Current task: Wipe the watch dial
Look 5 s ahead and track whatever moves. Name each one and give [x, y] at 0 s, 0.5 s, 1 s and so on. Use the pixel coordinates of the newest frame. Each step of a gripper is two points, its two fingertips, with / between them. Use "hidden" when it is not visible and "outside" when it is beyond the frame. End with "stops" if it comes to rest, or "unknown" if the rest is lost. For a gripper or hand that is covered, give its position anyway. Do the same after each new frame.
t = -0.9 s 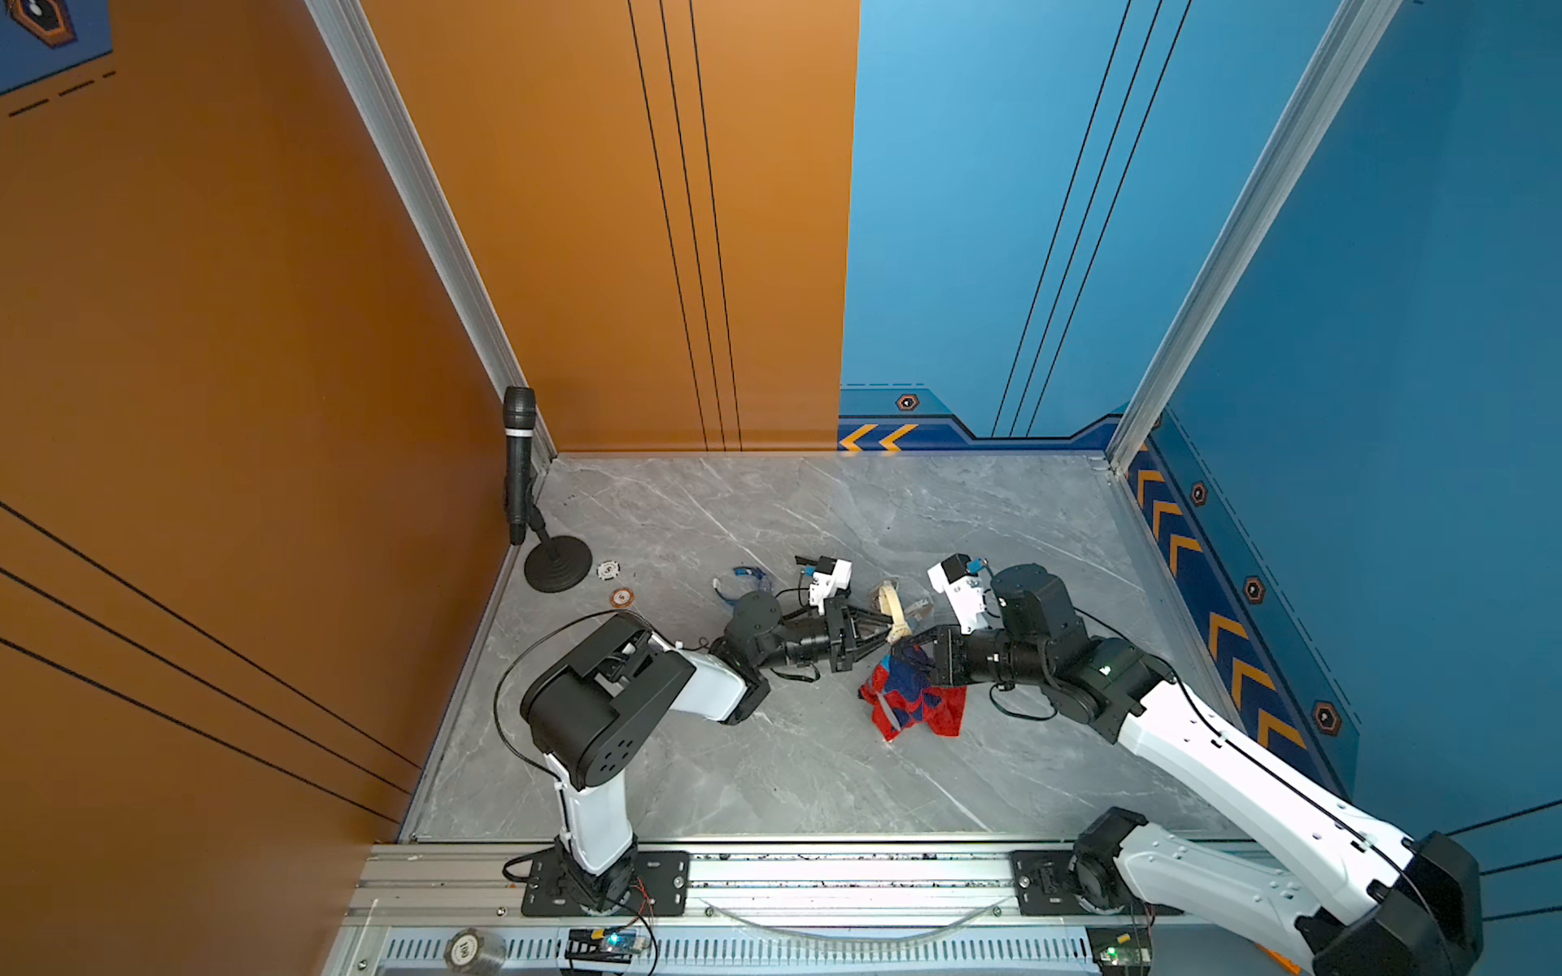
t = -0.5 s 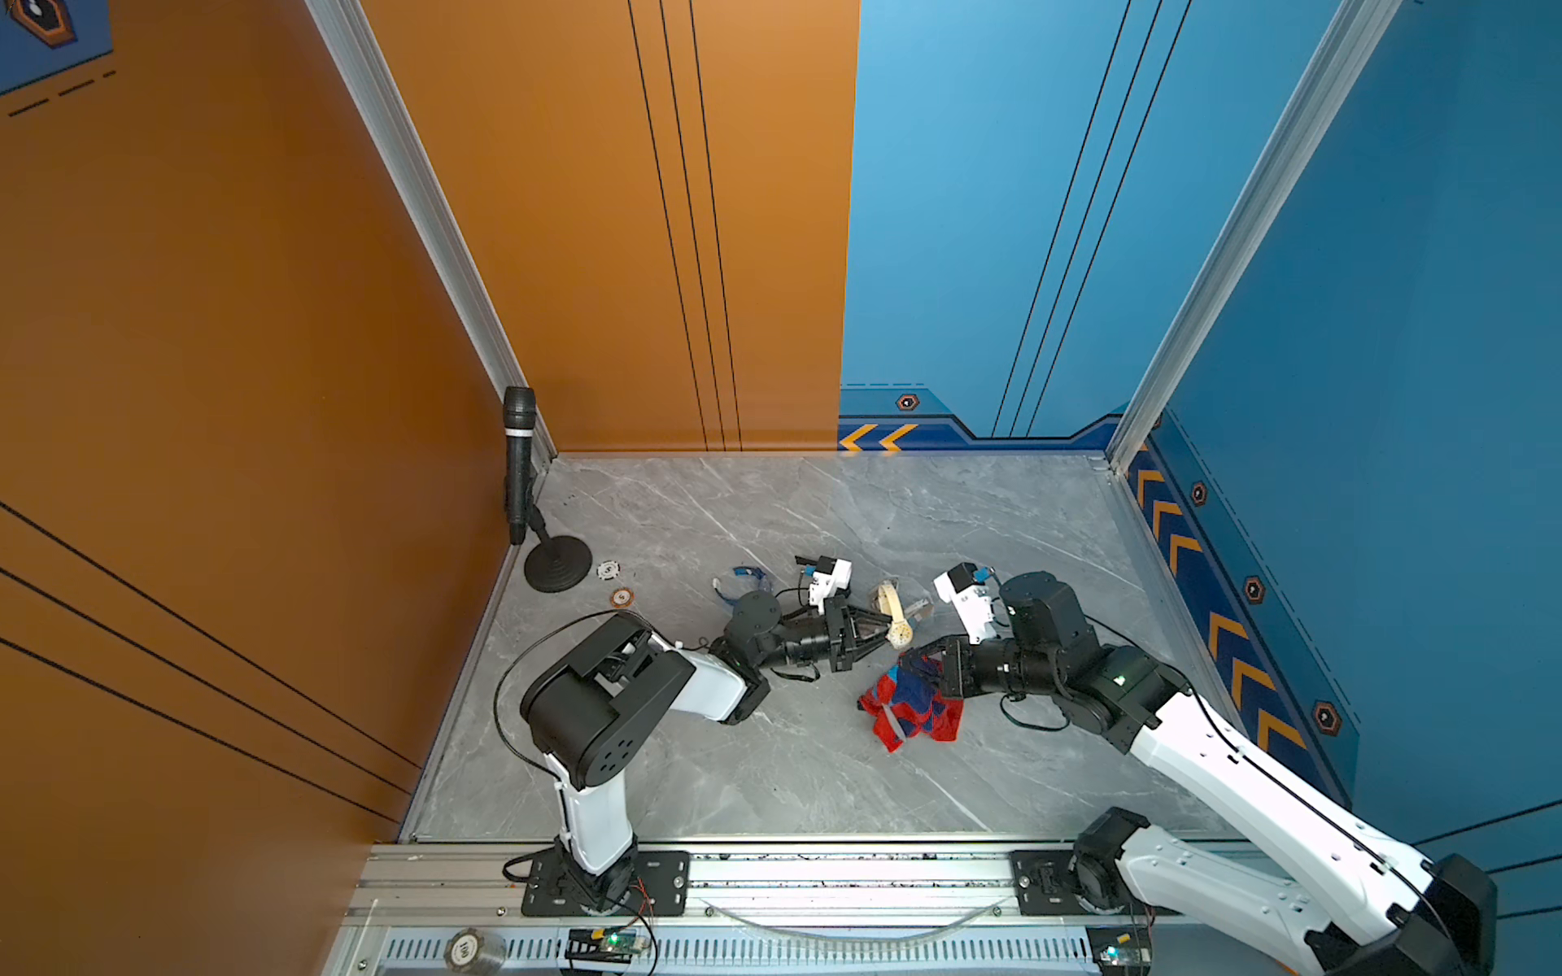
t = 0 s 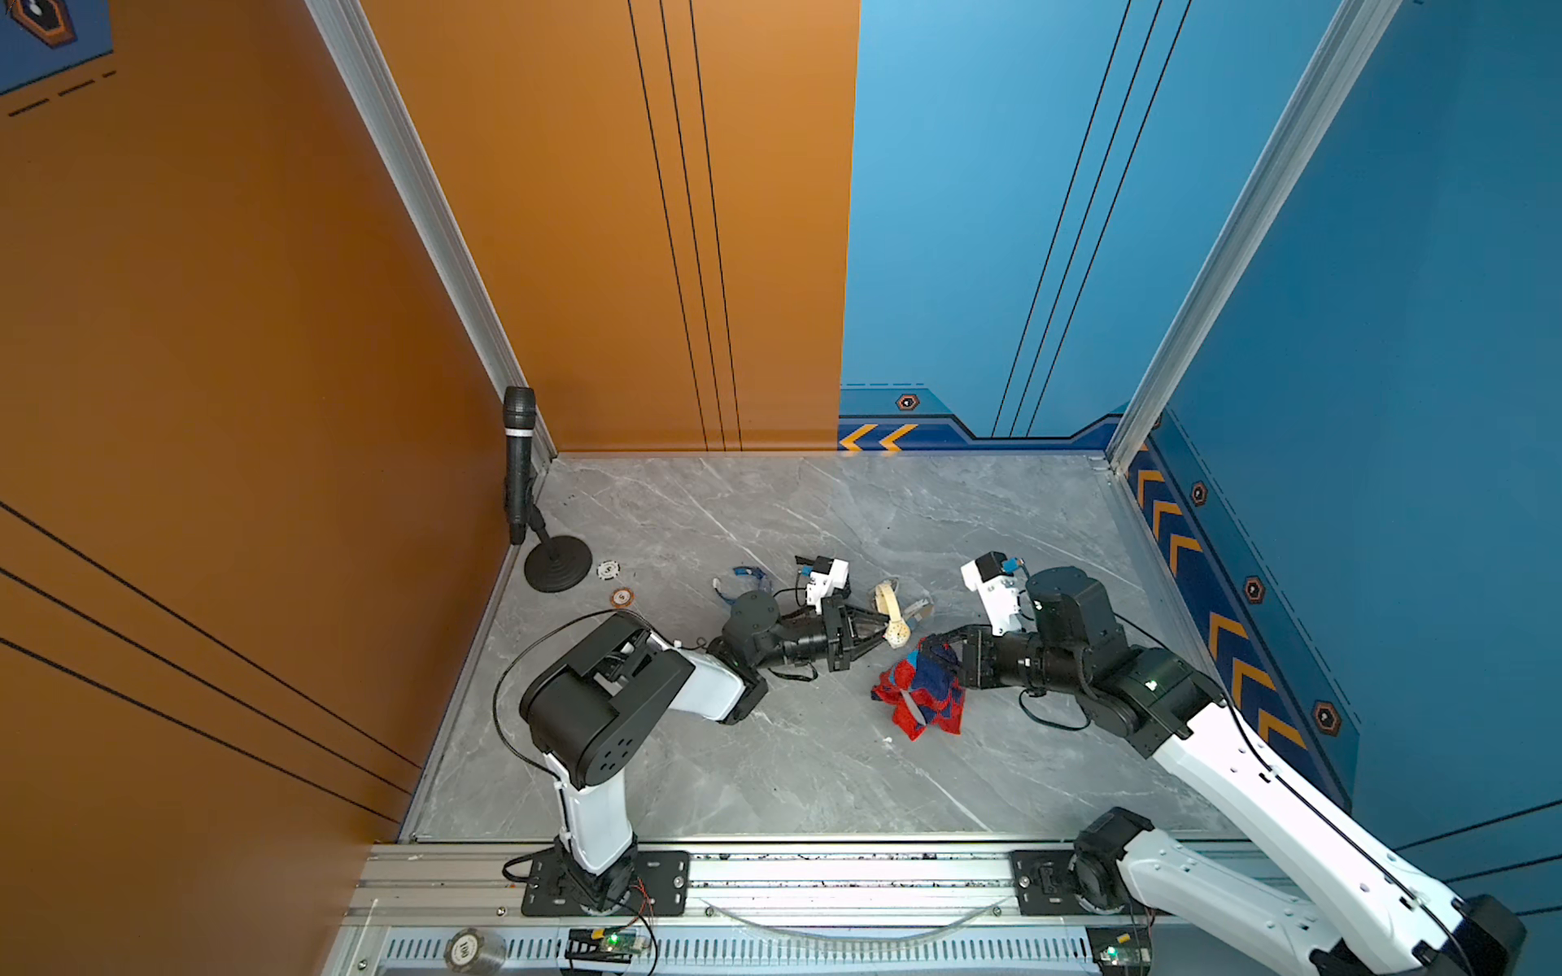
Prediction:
beige wristwatch: [891, 612] [883, 620] [853, 640] [823, 661] [805, 673] stops
red and blue cloth: [920, 688] [910, 693] [933, 686] [955, 680] [973, 672] [994, 655] [1015, 638] [1032, 625] stops
robot's left gripper: [899, 625]/[899, 625] [885, 633]/[885, 633] [833, 661]/[833, 661] [795, 687]/[795, 687] [797, 684]/[797, 684] [796, 683]/[806, 681] [790, 674]/[809, 669] [732, 658]/[776, 642] [647, 635]/[700, 607] [599, 626]/[660, 610] [604, 612]/[663, 606]
robot's right gripper: [929, 648]/[930, 648] [934, 655]/[935, 655] [1022, 638]/[1023, 638] [1021, 639]/[1023, 639] [1010, 637]/[1012, 637] [1014, 642]/[1016, 642] [1064, 587]/[1065, 588] [1016, 565]/[1053, 595] [1069, 539]/[1130, 578] [1014, 588]/[1075, 595] [1009, 582]/[1070, 586]

